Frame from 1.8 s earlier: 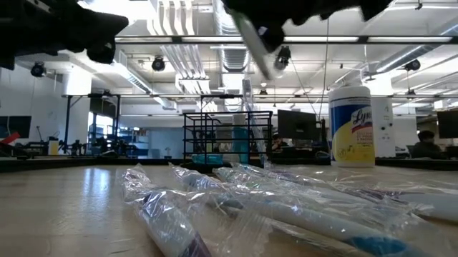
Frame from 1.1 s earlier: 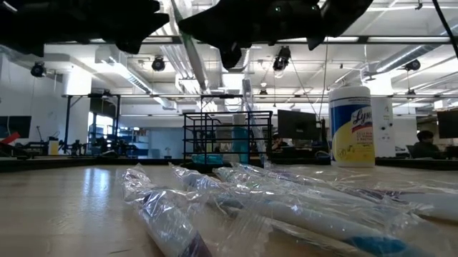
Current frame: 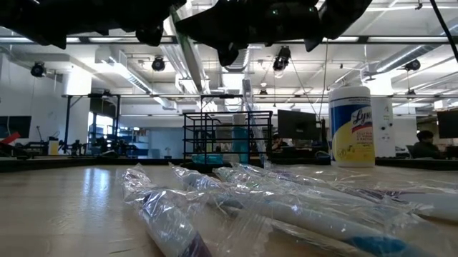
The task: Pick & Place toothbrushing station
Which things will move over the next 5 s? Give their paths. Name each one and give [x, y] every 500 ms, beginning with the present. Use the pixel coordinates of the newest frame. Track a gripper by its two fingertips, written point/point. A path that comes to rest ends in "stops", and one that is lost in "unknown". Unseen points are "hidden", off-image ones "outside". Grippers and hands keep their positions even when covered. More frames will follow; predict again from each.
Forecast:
green and white wrapped toothbrush: [183, 37] [182, 31] [182, 29] [180, 21] [166, 23] [188, 51] [199, 83] [205, 108] [204, 113] stops
robot's left gripper: outside outside outside outside outside [189, 30]/[189, 29] [202, 63]/[202, 63] [212, 90]/[213, 89] [211, 92]/[212, 90] [201, 76]/[204, 70] [147, 40]/[144, 35]
robot's right gripper: [177, 27]/[177, 27] [177, 17]/[177, 18] [177, 17]/[177, 18] [180, 25]/[179, 31] [224, 12]/[222, 21] [277, 33]/[276, 36] [282, 48]/[281, 48] [281, 48]/[281, 48] [281, 48]/[281, 48] [282, 49]/[281, 49] [282, 52]/[282, 52]

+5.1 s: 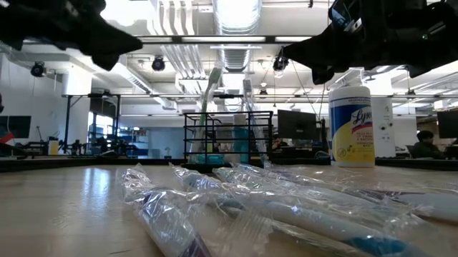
orange wrapped toothbrush: [343, 179] [343, 179] [343, 179] [343, 179] [343, 179] [343, 179] [352, 179] [358, 158] [319, 83] [256, 28] [217, 36]
robot's left gripper: [137, 40]/[136, 38] [116, 65]/[115, 65] [108, 62]/[108, 61] [108, 63]/[108, 63] [107, 69]/[106, 69] [107, 69]/[106, 69] [107, 70]/[106, 70] [107, 70]/[106, 70] [110, 51]/[109, 50] [122, 47]/[115, 40] [150, 39]/[136, 22]
robot's right gripper: [282, 52]/[282, 52] [282, 52]/[282, 52] [295, 66]/[295, 67] [335, 55]/[335, 55] [330, 117]/[329, 124] [331, 168]/[333, 173] [339, 199]/[339, 198] [341, 177]/[341, 177] [291, 38]/[291, 38] outside [221, 8]/[221, 8]

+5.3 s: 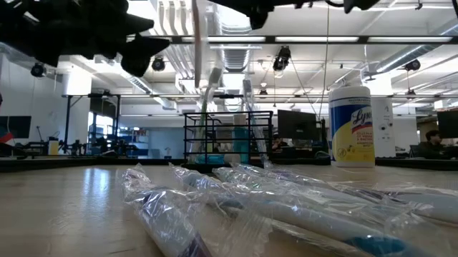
orange wrapped toothbrush: [196, 26] [185, 27] [178, 26] [172, 24] [152, 20] [162, 30] [182, 47] [194, 67] [197, 86] [197, 103] [194, 108]
robot's left gripper: [168, 36]/[155, 19] [188, 33]/[175, 16] [189, 23]/[182, 13] [183, 16]/[181, 14] [161, 8]/[160, 7] [158, 18]/[157, 17] [194, 45]/[194, 44] [203, 61]/[203, 60] [208, 81]/[208, 80] [204, 96]/[204, 95] [202, 104]/[202, 104]
robot's right gripper: outside outside outside outside outside [288, 13]/[285, 20] [295, 36]/[294, 36] [293, 42]/[293, 42] stops

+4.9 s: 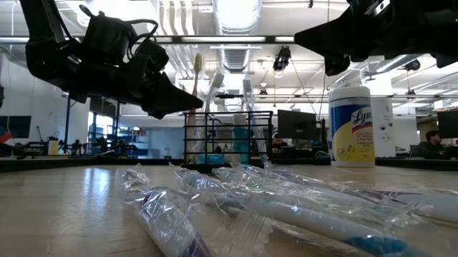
robot's left gripper: [202, 100]/[202, 99] [202, 105]/[202, 104] [203, 98]/[201, 91] [183, 71]/[178, 64] [131, 53]/[128, 52] [118, 65]/[118, 65] [112, 67]/[112, 67] [111, 66]/[111, 66] [111, 67]/[111, 67] stops
robot's right gripper: [293, 39]/[293, 39] [293, 39]/[293, 39] [293, 39]/[293, 39] [293, 39]/[293, 39] [293, 39]/[293, 39] [293, 39]/[293, 39] [311, 11]/[311, 11] [341, 8]/[341, 8] [324, 44]/[324, 44] [336, 14]/[336, 14] [356, 79]/[356, 79]

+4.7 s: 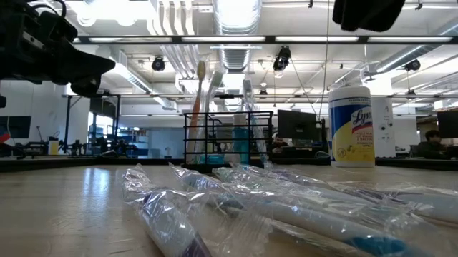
dark purple and white wrapped toothbrush: [376, 196] [376, 196] [376, 195] [376, 194] [367, 161] [365, 32] [363, 3] [360, 4] [358, 5] [366, 7] [377, 14]
purple and white thick wrapped toothbrush: [163, 218] [163, 218] [163, 218] [163, 218] [177, 216] stops
robot's right gripper: [348, 29]/[348, 29] [351, 104]/[352, 108] [336, 156]/[346, 162] [344, 211]/[352, 205] [337, 180]/[337, 180] [284, 1]/[284, 3] outside outside outside outside [378, 2]/[377, 3]

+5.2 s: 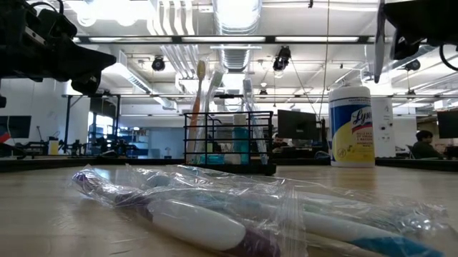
dark purple and white wrapped toothbrush: [381, 18] [363, 12] [346, 6] [295, 4] [269, 21] [257, 49] [252, 78] [252, 104] [247, 114] stops
robot's right gripper: [382, 10]/[381, 11] [385, 9]/[384, 10] outside outside outside [249, 39]/[249, 40] [253, 59]/[253, 60] [250, 85]/[250, 85] [241, 95]/[241, 96] [241, 93]/[243, 96] [242, 88]/[246, 95]

